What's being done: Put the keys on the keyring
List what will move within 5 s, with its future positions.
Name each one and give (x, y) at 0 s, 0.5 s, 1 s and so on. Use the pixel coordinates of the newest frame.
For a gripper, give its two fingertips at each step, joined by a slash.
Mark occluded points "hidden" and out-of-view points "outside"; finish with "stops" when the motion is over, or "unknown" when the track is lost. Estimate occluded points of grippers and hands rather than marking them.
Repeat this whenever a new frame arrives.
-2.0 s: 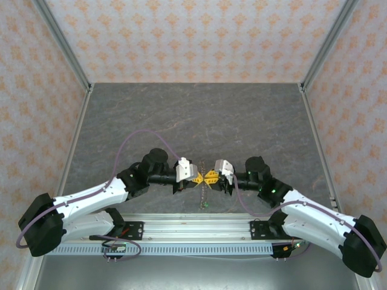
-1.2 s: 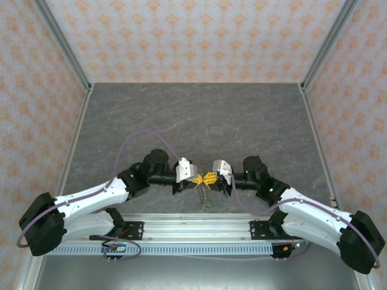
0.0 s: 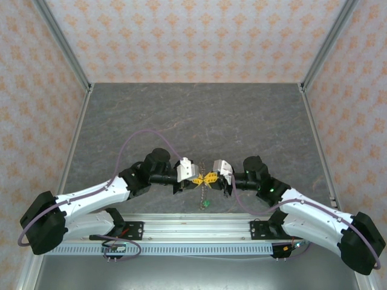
robot's right gripper: (205, 179)/(205, 179) (206, 179)/(206, 179) (204, 181)/(205, 177) (205, 179)/(205, 179) (205, 179)/(205, 179) (206, 178)/(206, 178) (204, 178)/(204, 177) (206, 178)/(208, 172) (201, 178)/(203, 172) (201, 176)/(202, 172) (206, 174)/(208, 168)

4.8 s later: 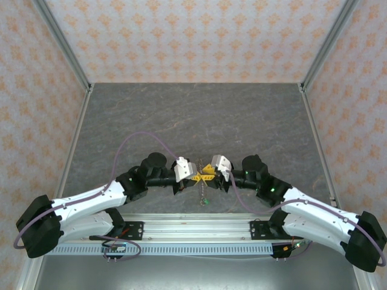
robot's right gripper: (202, 176)/(203, 171) (207, 175)/(208, 172) (217, 169)/(219, 166) (205, 177)/(206, 175) (208, 179)/(209, 177) (212, 177)/(213, 174) (209, 176)/(210, 174) (211, 177)/(212, 176) (215, 175)/(216, 174) (212, 170)/(213, 169) (209, 171)/(209, 170)

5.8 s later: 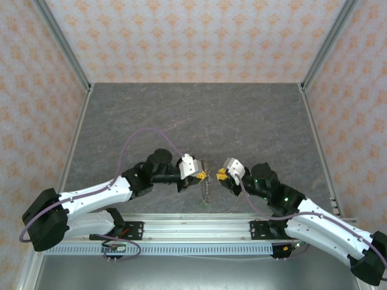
key with green tag: (204, 202) (208, 205) (207, 206) (205, 207) (206, 208) (208, 207) (208, 208) (208, 208) (208, 207) (203, 210) (196, 211)
robot's right gripper: (218, 175)/(219, 172) (208, 179)/(210, 175) (208, 179)/(208, 176) (207, 179)/(207, 179) (207, 178)/(207, 178) (208, 180)/(208, 179) (206, 181)/(206, 180) (208, 181)/(210, 178) (208, 179)/(210, 174) (206, 178)/(207, 175) (212, 177)/(213, 174)

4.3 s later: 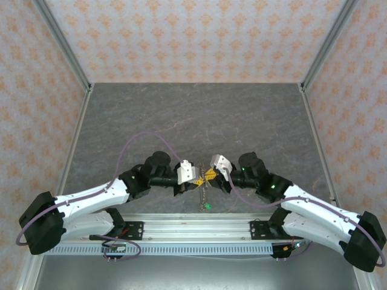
large metal keyring plate: (203, 185) (204, 187) (203, 184) (199, 177) (195, 169) (190, 162) (192, 162) (199, 168) (203, 172) stops
key with green tag: (207, 207) (197, 214) (194, 208) (192, 200) (190, 192) (187, 184) (181, 179) (181, 175) stops
robot's left gripper: (203, 182)/(203, 182) (204, 180)/(204, 180) (204, 180)/(204, 180) (203, 180)/(203, 180) (198, 170)/(200, 176) (177, 159)/(183, 168) (165, 156)/(176, 168) (166, 157)/(179, 167) (118, 143)/(142, 143) (116, 139)/(139, 139) (118, 138)/(139, 137)
robot's right gripper: (206, 177)/(206, 175) (209, 180)/(210, 177) (210, 180)/(211, 175) (206, 179)/(206, 179) (206, 176)/(206, 176) (195, 155)/(195, 155) (196, 155)/(196, 155) (212, 167)/(217, 163) (253, 139)/(268, 138) (259, 137)/(274, 138) (261, 131)/(281, 135)

